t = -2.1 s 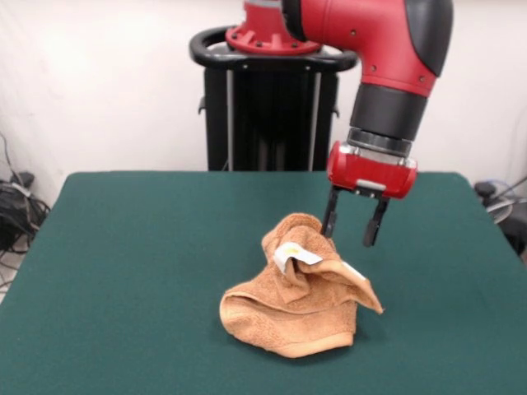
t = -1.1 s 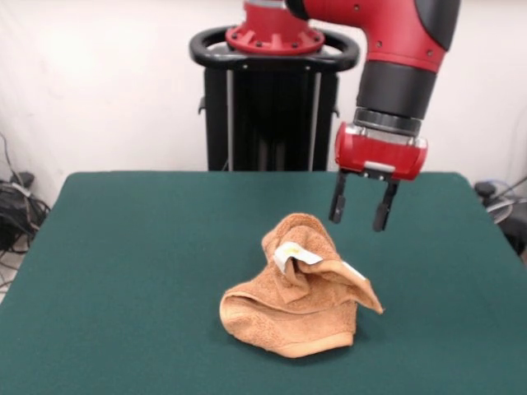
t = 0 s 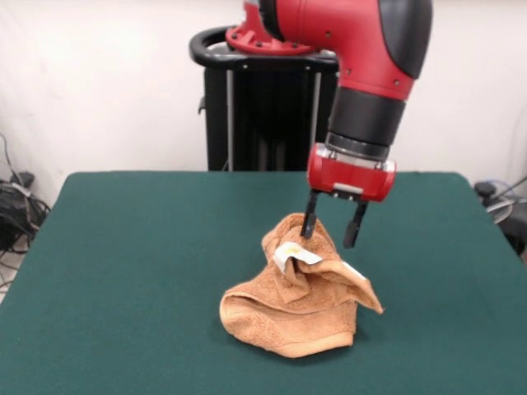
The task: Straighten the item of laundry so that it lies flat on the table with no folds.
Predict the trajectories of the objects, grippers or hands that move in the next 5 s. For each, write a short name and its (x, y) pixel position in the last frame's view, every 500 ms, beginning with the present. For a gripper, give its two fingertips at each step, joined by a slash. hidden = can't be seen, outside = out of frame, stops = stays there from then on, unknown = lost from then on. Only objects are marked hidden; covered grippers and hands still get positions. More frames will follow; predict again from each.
gripper: (345, 243)/(316, 237) (337, 254)/(309, 248) (322, 269)/(293, 262) (319, 272)/(291, 265) (357, 252)/(327, 246) (369, 247)/(336, 241) (373, 259)/(339, 253) (365, 285)/(331, 278) (346, 312)/(312, 304) (333, 327)/(301, 319) (330, 329)/(299, 322)

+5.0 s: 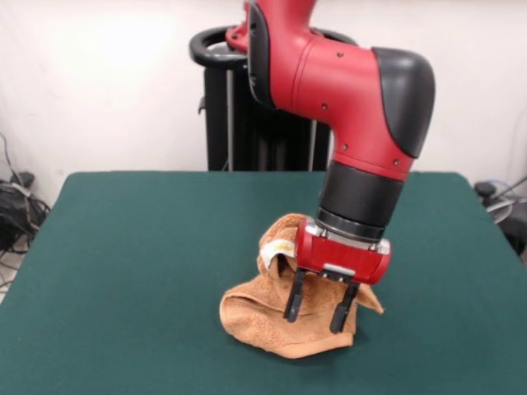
orange towel: (296, 293) (296, 293) (297, 292) (301, 287) (304, 287) (306, 286) (314, 275) (323, 266) (324, 263) (329, 254) (337, 226)
gripper: (330, 330)/(299, 322) (327, 325)/(296, 318) (329, 301)/(299, 296) (339, 297)/(310, 294) (347, 302)/(319, 301) (353, 300)/(325, 300) (361, 280)/(334, 281) (365, 258)/(338, 259) (365, 253)/(339, 254) (369, 245)/(343, 246) (385, 179)/(360, 181)

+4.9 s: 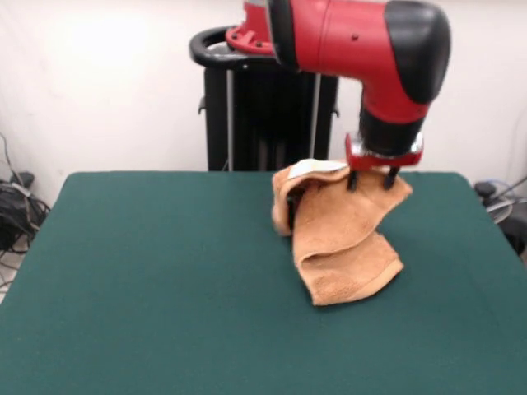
orange towel: (338, 229) (334, 217) (336, 227) stops
gripper: (385, 188)/(360, 190) (367, 149)/(342, 147) (346, 137)/(322, 130) (333, 131)/(309, 123) (328, 131)/(304, 123) (321, 156)/(297, 146) (311, 190)/(288, 178) (324, 184)/(303, 172) (361, 166)/(342, 154) (365, 163)/(348, 150) (364, 164)/(347, 151)

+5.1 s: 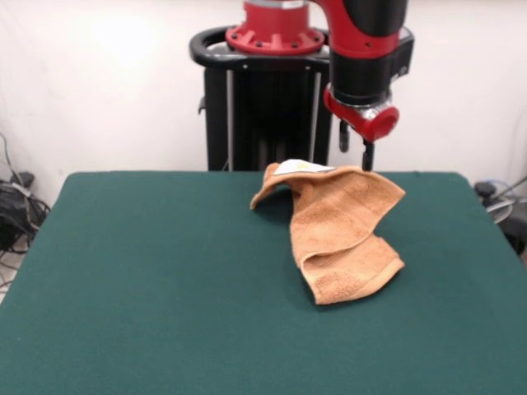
gripper: (364, 164)/(347, 151) (364, 167)/(348, 154) (365, 169)/(349, 155) (367, 169)/(351, 155) (367, 169)/(351, 156) (361, 183)/(346, 169) (385, 202)/(368, 188) (395, 216)/(378, 202) (397, 214)/(380, 200) (410, 212)/(392, 198) (396, 225)/(379, 211)

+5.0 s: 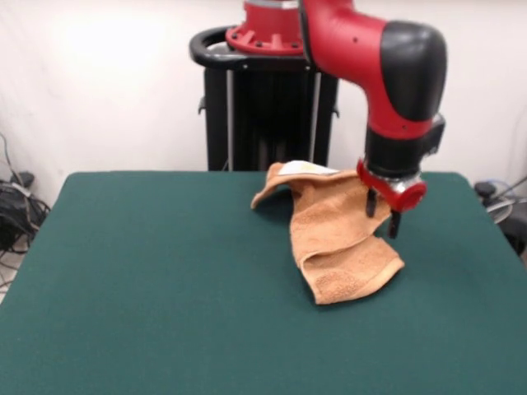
orange towel: (337, 230) (336, 230) (334, 230) (328, 227) (318, 221) (314, 209) (311, 198) (311, 207) (310, 211) (309, 211) (313, 221)
gripper: (391, 231)/(375, 216) (380, 246)/(365, 231) (377, 245)/(363, 232) (365, 236)/(365, 236) (352, 217)/(352, 217) (336, 180)/(336, 180) (342, 145)/(342, 145) (321, 154)/(321, 154) (310, 156)/(310, 156) (308, 160)/(308, 160) (284, 174)/(284, 174)

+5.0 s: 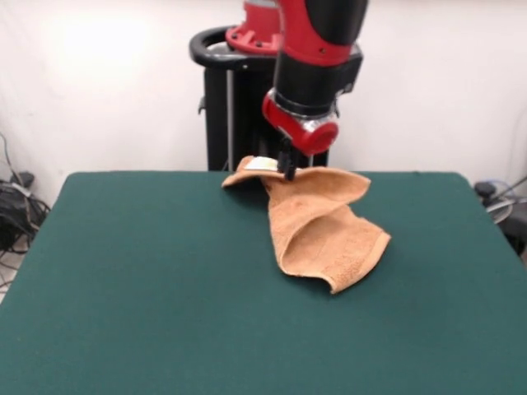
gripper: (285, 173)/(285, 173) (252, 192)/(252, 192) (227, 193)/(227, 193) (223, 207)/(208, 191) (248, 219)/(232, 204) (275, 235)/(258, 222) (304, 246)/(286, 233) (307, 239)/(290, 226) (310, 234)/(292, 221) (311, 234)/(292, 221) (308, 237)/(290, 224)

